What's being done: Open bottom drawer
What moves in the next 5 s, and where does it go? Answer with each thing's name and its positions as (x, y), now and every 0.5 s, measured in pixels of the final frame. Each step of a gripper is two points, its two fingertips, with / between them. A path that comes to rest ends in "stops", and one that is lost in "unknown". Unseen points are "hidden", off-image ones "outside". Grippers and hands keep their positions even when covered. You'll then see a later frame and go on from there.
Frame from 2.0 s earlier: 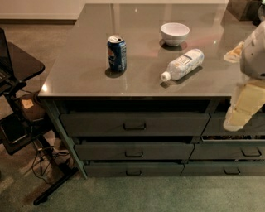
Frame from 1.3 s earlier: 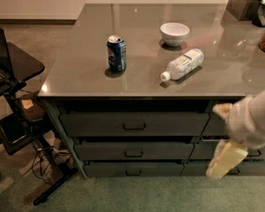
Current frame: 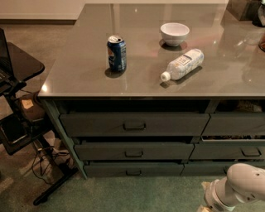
robot gripper: (203, 183)/(196, 210) (198, 182)/(190, 210) (193, 181)/(183, 210) (188, 181)/(177, 210) (184, 183)/(172, 210) (179, 183)/(165, 210) (174, 178)/(158, 210) (170, 172)/(153, 209) (165, 177)/(150, 210) (159, 180)/(146, 210) (156, 177)/(143, 210)

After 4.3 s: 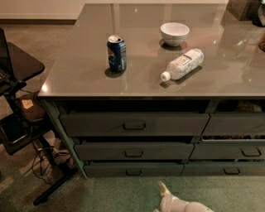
robot gripper: (159, 181)/(147, 210) (157, 178)/(144, 210) (155, 175)/(141, 210) (154, 169)/(139, 202) (153, 164)/(138, 191) (152, 160)/(136, 184) (153, 160)/(136, 181) (152, 160)/(135, 179) (155, 160)/(138, 176) (158, 160)/(140, 175) (160, 160)/(142, 175)

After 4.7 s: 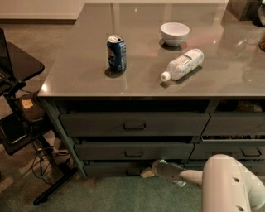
robot gripper: (159, 160)/(141, 175) (160, 160)/(142, 175) (160, 160)/(142, 175) (158, 161)/(143, 174) (157, 161)/(143, 174) (156, 162)/(143, 175) (154, 162)/(143, 177) (154, 164)/(144, 178) (155, 165)/(146, 177) stops

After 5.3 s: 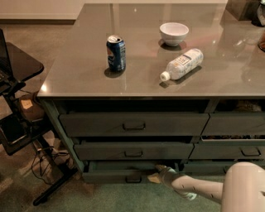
robot gripper: (156, 166)/(148, 177) (157, 168)/(149, 178) (157, 170)/(150, 179) (158, 171)/(151, 180) (158, 172)/(152, 181) (159, 174)/(153, 181) (159, 177)/(154, 182) (160, 182)/(158, 185) (163, 194)/(160, 197) (163, 194)/(160, 197) (167, 189)/(155, 204)

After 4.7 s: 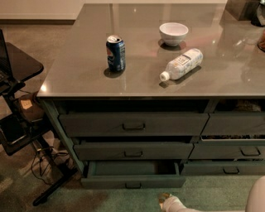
robot gripper: (163, 194)/(160, 197) (170, 187)/(152, 207) (169, 181)/(149, 208) (165, 174)/(148, 203) (160, 167)/(147, 199) (160, 168)/(146, 199) (160, 169)/(146, 199) (160, 171)/(146, 196) (159, 172)/(148, 190) (158, 174)/(150, 187) (157, 176)/(150, 188)

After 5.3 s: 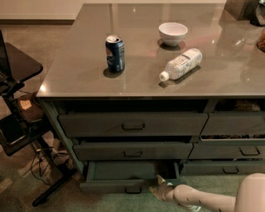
dark gray drawer with black handle: (133, 177) (133, 178) (133, 179) (133, 180) (133, 181) (133, 181) (133, 181) (133, 182) (133, 183) stops
robot gripper: (157, 176)/(150, 188) (158, 178)/(150, 191) (157, 179)/(149, 192) (157, 180)/(150, 193) (157, 182)/(150, 195) (157, 183)/(149, 196) (157, 184)/(149, 196) (155, 187)/(149, 198) (154, 190)/(149, 199) stops

